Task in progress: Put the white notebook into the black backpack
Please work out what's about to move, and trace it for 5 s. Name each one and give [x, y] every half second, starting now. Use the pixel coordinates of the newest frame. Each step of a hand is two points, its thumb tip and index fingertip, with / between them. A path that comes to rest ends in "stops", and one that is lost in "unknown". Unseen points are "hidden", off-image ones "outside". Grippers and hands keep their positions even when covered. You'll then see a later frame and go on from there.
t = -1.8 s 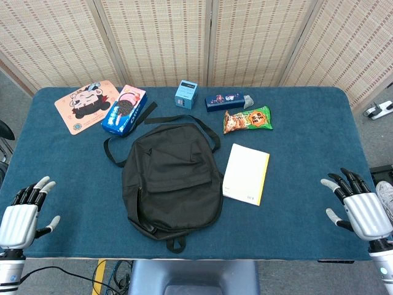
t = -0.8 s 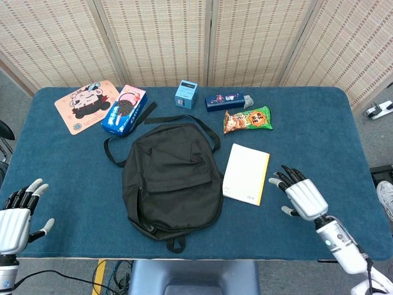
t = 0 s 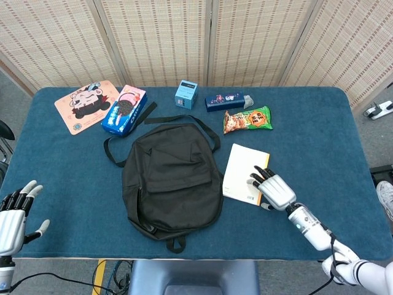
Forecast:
white notebook: [246, 174] [246, 174] [244, 172] [242, 168] [240, 165] [239, 163] [241, 164] [246, 162] [257, 151] [263, 146] [264, 147]
left hand: [48, 221]/[42, 187] [48, 221]/[41, 187] [47, 221]/[41, 187] [47, 221]/[41, 187] [47, 221]/[41, 187] [48, 221]/[41, 187] [52, 217]/[46, 183] [72, 211]/[74, 177] [104, 214]/[117, 181] [141, 222]/[160, 193] [150, 224]/[169, 197]
right hand: [262, 205]/[247, 181] [260, 204]/[247, 182] [256, 202]/[244, 181] [251, 197]/[239, 178] [247, 192]/[236, 176] [244, 190]/[238, 179] [250, 188]/[246, 179] [259, 182]/[253, 171] [272, 171]/[265, 160] [281, 168]/[273, 154] [282, 169]/[275, 155]

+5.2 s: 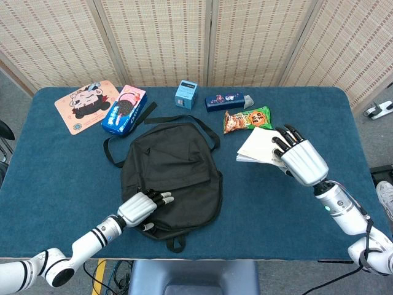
white notebook: [265, 147] [267, 149] [268, 147] [265, 144] [242, 162] [218, 183] [204, 196] [187, 205] [176, 203] [175, 195] [174, 188]
left hand: [153, 225]/[173, 199] [157, 219]/[174, 193] [160, 211]/[166, 197] [158, 200]/[160, 193] [148, 175]/[147, 169] [146, 162]/[144, 156] [147, 155]/[144, 149] [145, 152]/[143, 146] [144, 151]/[141, 145] [142, 151]/[139, 146] [140, 152]/[137, 146]
right hand: [282, 169]/[275, 155] [284, 170]/[278, 156] [285, 168]/[280, 153] [282, 168]/[278, 153] [261, 186]/[257, 171] [246, 209]/[240, 196] [233, 220]/[223, 206] [212, 221]/[200, 209] [197, 216]/[183, 206] [193, 210]/[180, 199] [191, 202]/[179, 191]

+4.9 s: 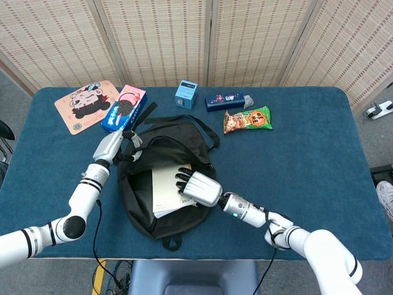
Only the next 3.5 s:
white notebook: [174, 189] [172, 182] [171, 179] [172, 180] [172, 180] hidden hidden hidden
left hand: [141, 152]/[138, 146] [139, 151]/[136, 146] [138, 152]/[134, 147] [138, 159]/[135, 153] [137, 177]/[137, 149] [128, 183]/[126, 143] [80, 184]/[72, 148] [47, 210]/[35, 174]
right hand: [192, 204]/[179, 193] [188, 196]/[176, 185] [190, 195]/[174, 181] [196, 204]/[166, 180] [227, 200]/[201, 172] [256, 190]/[237, 157] [297, 179]/[290, 167] [333, 195]/[330, 181]

